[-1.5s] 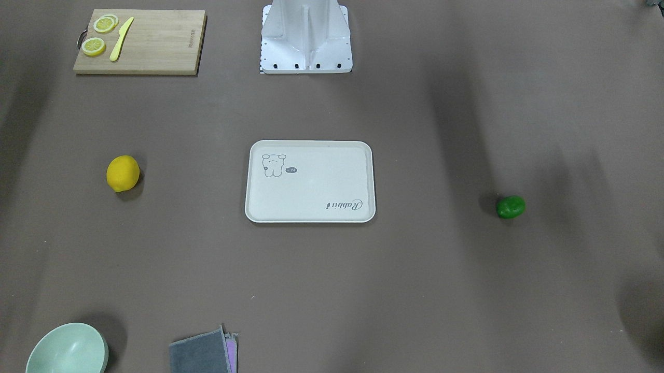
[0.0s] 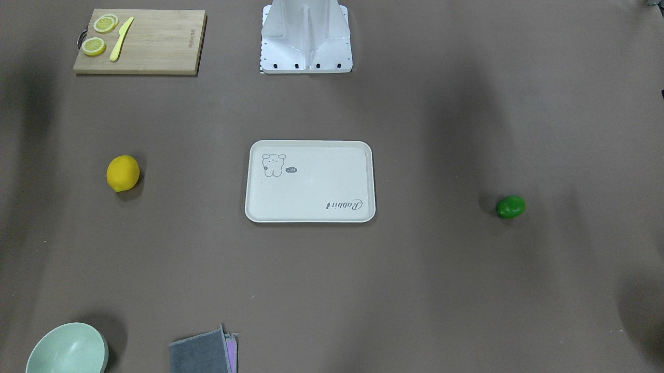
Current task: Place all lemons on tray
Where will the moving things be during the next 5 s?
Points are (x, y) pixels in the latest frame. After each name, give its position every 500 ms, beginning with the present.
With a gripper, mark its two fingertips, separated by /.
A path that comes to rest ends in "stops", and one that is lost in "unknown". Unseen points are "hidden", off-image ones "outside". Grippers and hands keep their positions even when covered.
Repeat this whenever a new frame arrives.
yellow lemon: (122, 173) (122, 173) (122, 173) (122, 173) (122, 173) (122, 173) (122, 173) (122, 174) (124, 173) (129, 170) (172, 169)
green lime: (510, 207) (510, 207) (510, 207) (510, 207) (510, 207) (510, 207) (510, 206) (510, 205) (515, 198) (531, 182) (523, 168)
robot's left gripper: outside/(658, 101) (636, 128)/(598, 130) (597, 150)/(560, 155) (568, 175)/(533, 182) (546, 192)/(513, 201) (524, 199)/(493, 208) (519, 201)/(491, 209) (517, 201)/(492, 207) (527, 195)/(501, 201) (545, 172)/(517, 178) (543, 153)/(512, 160)
robot's right gripper: outside (26, 144)/outside (95, 149)/(53, 152) (115, 156)/(74, 160) (122, 171)/(83, 176) (135, 174)/(96, 179) (139, 174)/(101, 180) (140, 176)/(102, 180) (142, 176)/(111, 180) (146, 171)/(120, 175) (186, 165)/(159, 174)

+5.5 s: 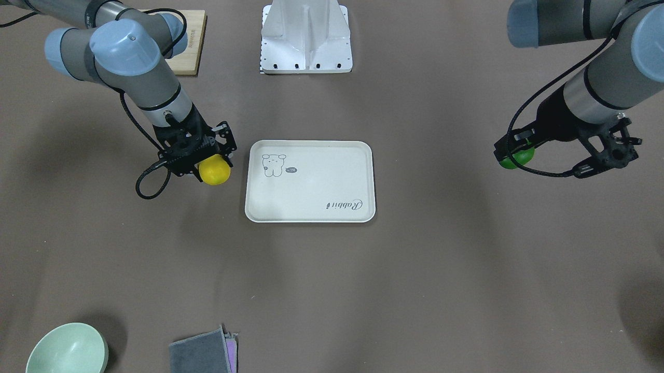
yellow lemon: (214, 169) (239, 173) (257, 177) (260, 183) (264, 187) stops
green lime: (516, 155) (489, 150) (458, 151) (418, 165) (382, 176) (362, 172) (342, 168) (330, 170) (329, 178) stops
robot's left gripper: (530, 146)/(499, 156) (514, 137)/(484, 151) (469, 138)/(441, 151) (429, 154)/(403, 168) (390, 167)/(365, 181) (360, 164)/(336, 179) (343, 158)/(320, 173) (339, 156)/(315, 172) (349, 154)/(320, 173) (436, 161)/(404, 175) (535, 166)/(499, 175)
robot's right gripper: (228, 168)/(201, 180) (257, 175)/(233, 190) (271, 175)/(248, 189) (273, 174)/(250, 188) (276, 176)/(243, 195) (262, 185)/(226, 205) (219, 188)/(180, 203) (153, 168)/(112, 178) (98, 148)/(56, 157) (15, 143)/outside outside

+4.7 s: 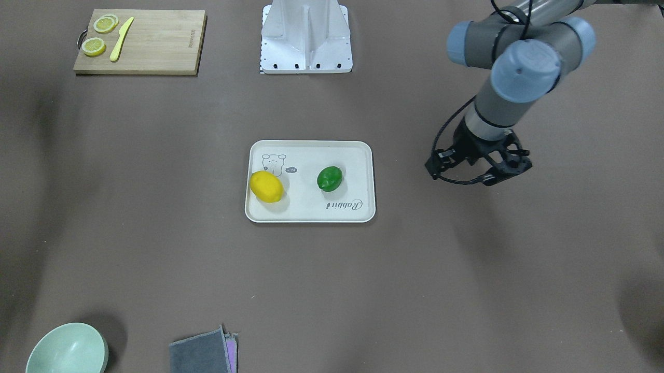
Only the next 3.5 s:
robot's left gripper: (467, 163)/(433, 175) (561, 164)/(525, 171) (634, 137)/(597, 143) outside/(651, 112) outside outside outside outside

